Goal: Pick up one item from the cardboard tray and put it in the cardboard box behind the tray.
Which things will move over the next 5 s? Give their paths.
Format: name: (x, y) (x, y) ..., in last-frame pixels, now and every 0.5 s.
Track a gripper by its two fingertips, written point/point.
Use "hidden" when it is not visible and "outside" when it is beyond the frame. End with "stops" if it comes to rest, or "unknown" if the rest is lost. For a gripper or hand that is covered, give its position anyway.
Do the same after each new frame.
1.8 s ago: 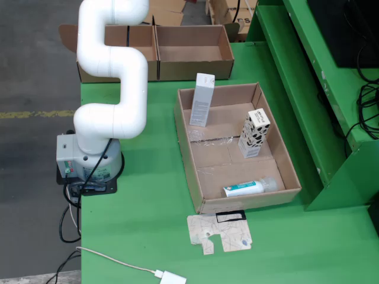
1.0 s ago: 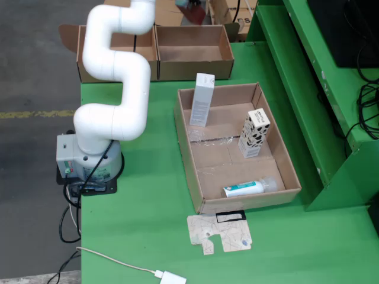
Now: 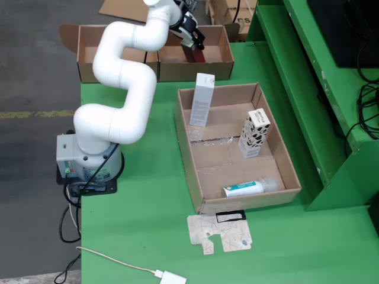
red and white carton: (193, 52) (192, 55) (191, 56) (191, 56) (191, 57) (190, 60) stops
robot gripper: (202, 48)/(187, 44) (200, 51)/(185, 47) (200, 53)/(184, 48) (199, 55)/(183, 49) (199, 57)/(180, 50) (200, 59)/(173, 49) (201, 62)/(168, 49) stops

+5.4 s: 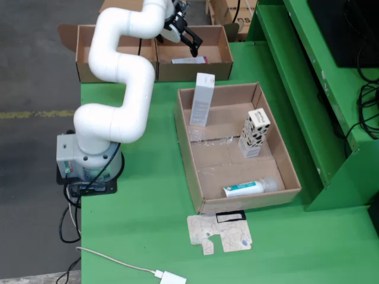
robot gripper: (195, 56)/(161, 41) (189, 43)/(155, 26) (183, 30)/(149, 11) (178, 27)/(144, 8) (174, 38)/(140, 23) (183, 46)/(148, 29) (195, 65)/(160, 49) (202, 77)/(165, 56) (208, 89)/(171, 64) (221, 92)/(181, 65) (228, 104)/(188, 75)

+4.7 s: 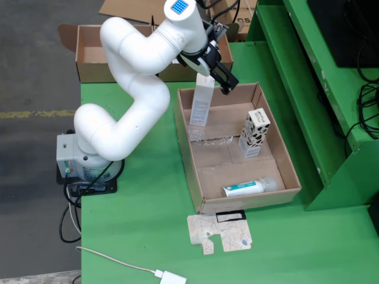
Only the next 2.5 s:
robot gripper: (226, 93)/(185, 65) (229, 111)/(190, 81) (232, 130)/(195, 98) (228, 154)/(195, 118) (222, 171)/(193, 132) (222, 172)/(193, 133)

